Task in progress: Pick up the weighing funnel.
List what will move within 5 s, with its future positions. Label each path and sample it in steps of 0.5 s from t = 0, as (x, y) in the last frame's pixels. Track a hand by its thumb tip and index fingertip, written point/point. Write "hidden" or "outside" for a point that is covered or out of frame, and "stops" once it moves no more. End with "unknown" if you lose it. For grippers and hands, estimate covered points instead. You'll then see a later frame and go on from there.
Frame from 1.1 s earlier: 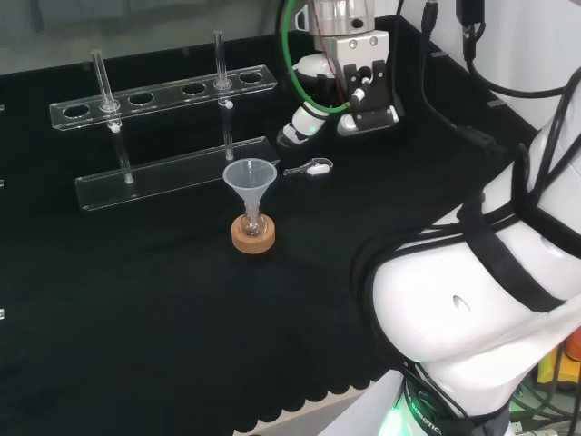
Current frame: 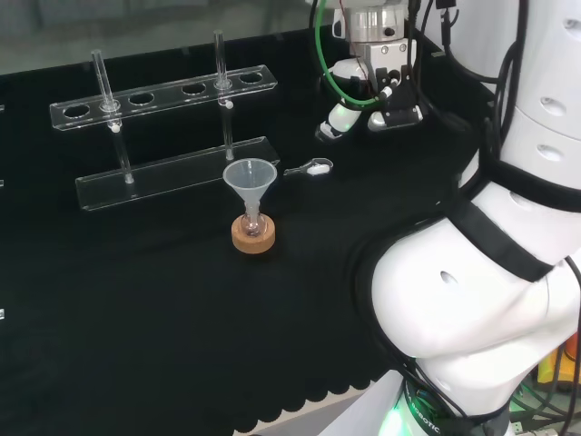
five-fingered robot hand: (320, 136)/(351, 97) (324, 141)/(354, 106) (326, 151)/(353, 118) (324, 161)/(349, 129) (321, 169)/(344, 139) (318, 173)/(337, 145) (315, 176)/(330, 151) (313, 178)/(325, 154) stops

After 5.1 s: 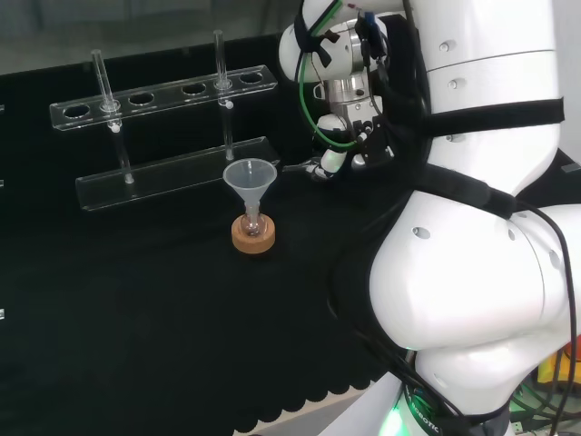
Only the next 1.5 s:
small glass weighing funnel with white powder: (309, 165) (309, 165) (311, 156) (317, 134)
five-fingered robot hand: (316, 176)/(322, 156) (316, 176)/(322, 156) (319, 168)/(324, 147) (326, 147)/(331, 126)

